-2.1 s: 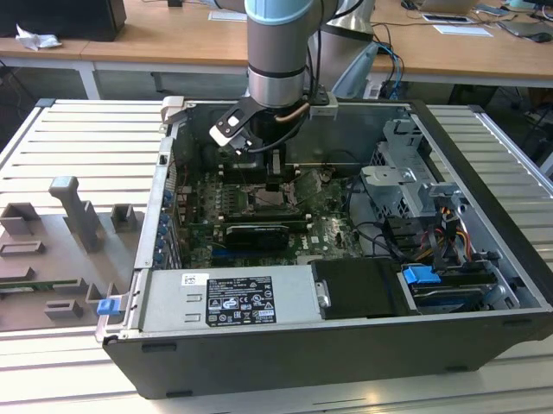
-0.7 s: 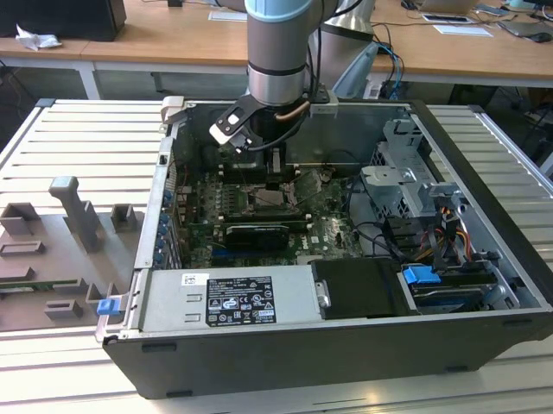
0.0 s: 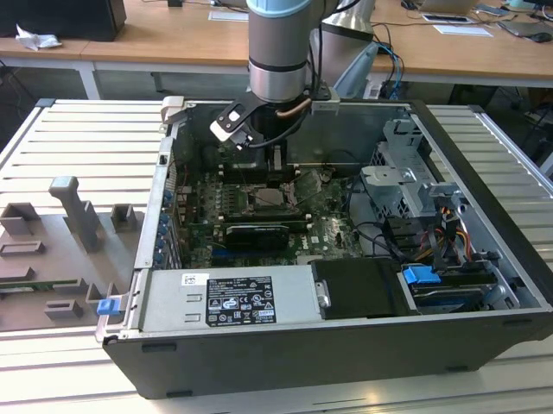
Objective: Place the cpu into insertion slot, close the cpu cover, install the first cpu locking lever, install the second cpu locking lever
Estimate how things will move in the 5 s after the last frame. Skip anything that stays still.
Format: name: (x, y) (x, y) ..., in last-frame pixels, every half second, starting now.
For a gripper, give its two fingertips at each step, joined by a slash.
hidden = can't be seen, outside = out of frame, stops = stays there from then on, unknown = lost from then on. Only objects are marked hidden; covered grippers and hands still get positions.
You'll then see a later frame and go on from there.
gripper: (274, 190)/(274, 189) (282, 189)/(282, 189) (283, 180)/(283, 180) (284, 179)/(284, 179) (294, 179)/(294, 179) (296, 176)/(296, 176) (299, 176)/(299, 176) (305, 176)/(305, 176) (316, 176)/(316, 175) (323, 176)/(323, 176) (331, 178)/(331, 178)

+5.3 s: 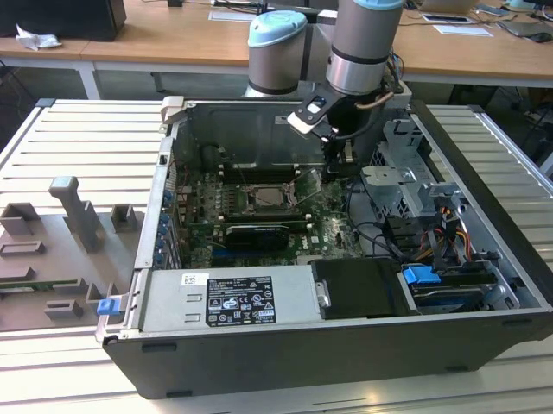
metal CPU socket cover: (304, 188) (302, 187) (300, 185) (298, 184) (295, 183) (293, 182) (287, 182) (277, 192) (270, 198) stops
gripper: (330, 182)/(330, 182) (326, 182)/(326, 182) (320, 182)/(320, 182) (317, 183)/(317, 182) (314, 183)/(314, 182) (309, 184)/(309, 183) (299, 185)/(298, 185) (290, 187)/(290, 187) (283, 189)/(283, 189) (277, 189)/(277, 189) (274, 189)/(274, 189)

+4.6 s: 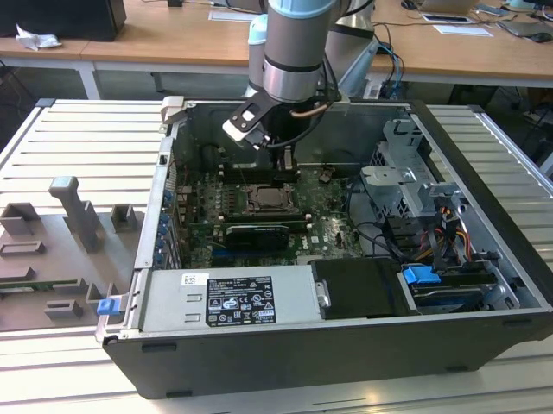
gripper: (277, 189)/(277, 189) (274, 189)/(274, 189) (271, 189)/(271, 189) (272, 184)/(272, 184) (272, 175)/(272, 175) stops

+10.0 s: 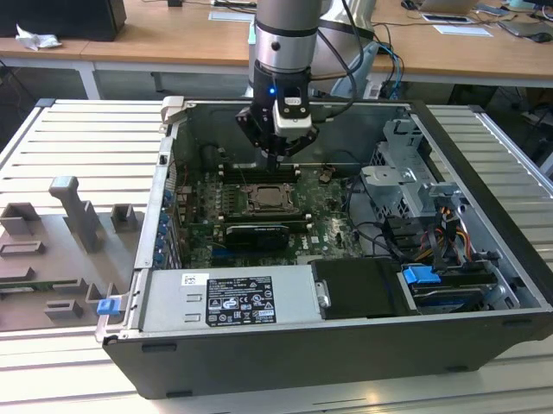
gripper: (274, 173)/(273, 173) (274, 173)/(273, 173) (274, 173)/(274, 173) (274, 173)/(274, 173) (274, 170)/(273, 170) (273, 169)/(273, 169) (273, 169)/(272, 169) (270, 169)/(270, 169) (264, 169)/(264, 169) (260, 170)/(260, 170) (258, 170)/(258, 170)

